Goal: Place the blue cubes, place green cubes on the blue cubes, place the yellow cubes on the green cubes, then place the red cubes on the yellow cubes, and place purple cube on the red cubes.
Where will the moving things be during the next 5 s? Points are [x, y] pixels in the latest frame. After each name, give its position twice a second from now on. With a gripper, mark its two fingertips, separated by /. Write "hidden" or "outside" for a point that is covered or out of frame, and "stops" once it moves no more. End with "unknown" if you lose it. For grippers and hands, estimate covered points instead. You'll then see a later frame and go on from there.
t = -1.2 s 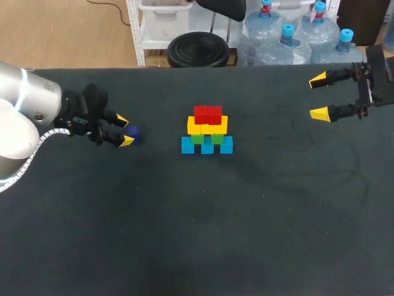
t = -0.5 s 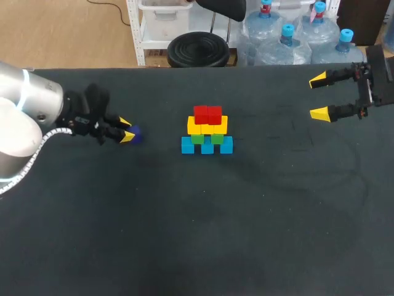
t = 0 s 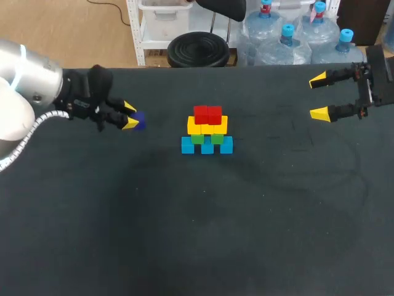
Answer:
purple cube: [138, 121] [141, 96] [169, 89] [182, 93] [196, 97] [206, 100] [206, 101] [207, 103] stops
robot's left gripper: [133, 114]/[135, 123] [136, 88]/[135, 98] [166, 80]/[164, 90] [188, 84]/[186, 94] [200, 89]/[198, 98] [204, 91]/[202, 100] [202, 92]/[201, 101] [203, 94]/[202, 102] stops

